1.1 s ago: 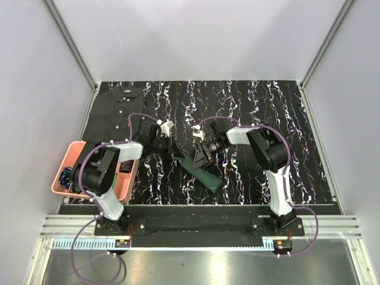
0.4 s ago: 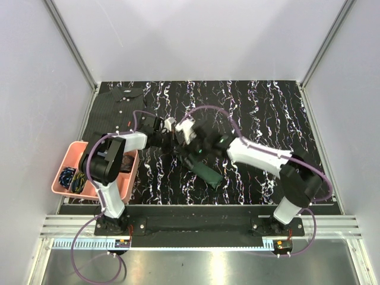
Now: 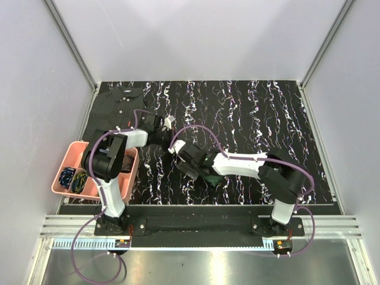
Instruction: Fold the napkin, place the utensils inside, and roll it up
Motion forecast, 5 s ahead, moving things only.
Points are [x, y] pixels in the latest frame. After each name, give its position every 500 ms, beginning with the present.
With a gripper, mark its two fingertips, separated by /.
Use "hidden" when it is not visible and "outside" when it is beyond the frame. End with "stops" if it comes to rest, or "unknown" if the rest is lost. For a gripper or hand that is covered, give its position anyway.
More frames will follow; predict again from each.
rolled dark green napkin: [199, 170] [198, 166] [194, 168] [194, 169] [198, 169] [199, 169] [199, 169] [200, 164] [214, 154] stops
left gripper: [176, 154]/[179, 152] [173, 153]/[180, 146] [173, 150]/[185, 145] [171, 156]/[183, 151] [176, 157]/[181, 154] [176, 155]/[179, 153] [176, 154]/[179, 152] [171, 144]/[181, 136] [165, 123]/[178, 115] [147, 132]/[158, 121] [134, 141]/[143, 128]
right gripper: [183, 172]/[194, 180] [188, 164]/[197, 172] [190, 169]/[199, 168] [192, 168]/[201, 167] [192, 161]/[201, 162] [183, 168]/[194, 174] [181, 170]/[192, 179] [188, 162]/[197, 169] [205, 153]/[220, 152] [211, 144]/[225, 143] [229, 119]/[235, 125]

